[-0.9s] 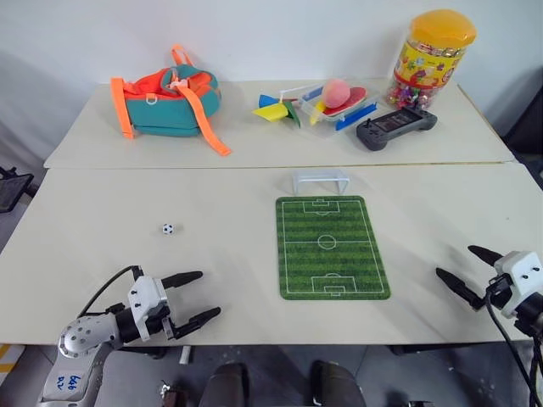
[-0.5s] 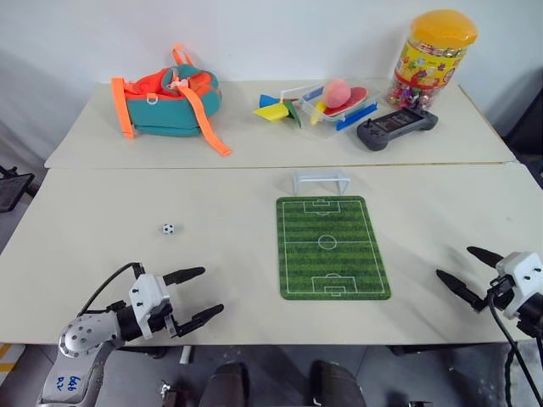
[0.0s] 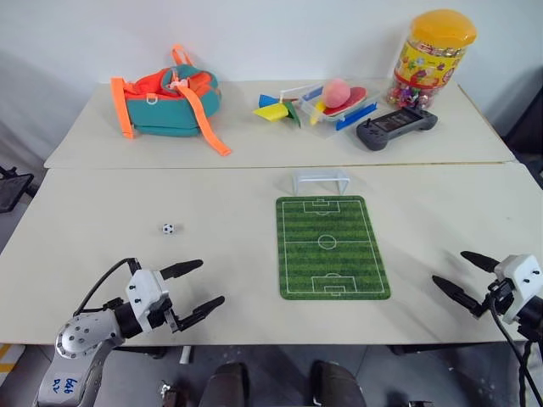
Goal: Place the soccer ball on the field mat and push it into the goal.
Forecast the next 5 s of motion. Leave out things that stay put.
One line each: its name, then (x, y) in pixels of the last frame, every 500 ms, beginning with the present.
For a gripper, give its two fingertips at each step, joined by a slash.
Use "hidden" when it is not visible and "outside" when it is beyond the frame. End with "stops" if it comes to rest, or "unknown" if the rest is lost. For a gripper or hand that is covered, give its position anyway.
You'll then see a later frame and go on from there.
small black-and-white soccer ball: (168, 229) (172, 228) (194, 232) (215, 235) (249, 242) (327, 280) (334, 282) (334, 282) (334, 282) (334, 282) (332, 250)
left gripper: (203, 262)/(225, 298) (179, 222)/(209, 248) (200, 225)/(222, 246) (220, 228)/(235, 243) (255, 233)/(263, 244) (335, 272)/(341, 288) (343, 276)/(348, 290) (341, 266)/(353, 302) (345, 253)/(358, 287) (344, 292)/(347, 303) (341, 246)/(343, 251)
right gripper: (461, 253)/(432, 277) (454, 238)/(431, 272) (451, 239)/(431, 275) (449, 241)/(431, 278) (444, 248)/(430, 289) (448, 274)/(440, 320) (449, 285)/(438, 329) (455, 284)/(441, 328) (458, 281)/(444, 324) (460, 280)/(444, 322) (459, 285)/(440, 324)

